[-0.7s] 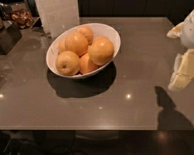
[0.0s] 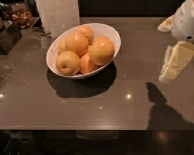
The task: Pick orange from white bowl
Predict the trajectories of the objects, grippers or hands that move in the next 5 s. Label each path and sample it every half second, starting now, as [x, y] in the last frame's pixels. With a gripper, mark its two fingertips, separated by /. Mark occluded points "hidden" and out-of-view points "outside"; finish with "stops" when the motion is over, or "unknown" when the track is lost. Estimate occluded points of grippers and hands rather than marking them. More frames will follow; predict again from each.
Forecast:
robot gripper: [163, 81]/[159, 29] [143, 71]/[138, 24] [135, 68]/[129, 22] [127, 67]/[123, 24] [115, 67]/[110, 28] [107, 67]/[103, 29] [104, 64]/[101, 33] [102, 61]/[100, 38] stops

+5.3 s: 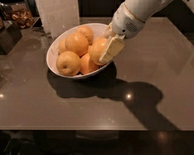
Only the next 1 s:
large orange: [102, 51] [103, 49] [105, 43]
robot gripper: [102, 61]/[102, 38] [104, 59]/[102, 35] [108, 55]/[103, 28]

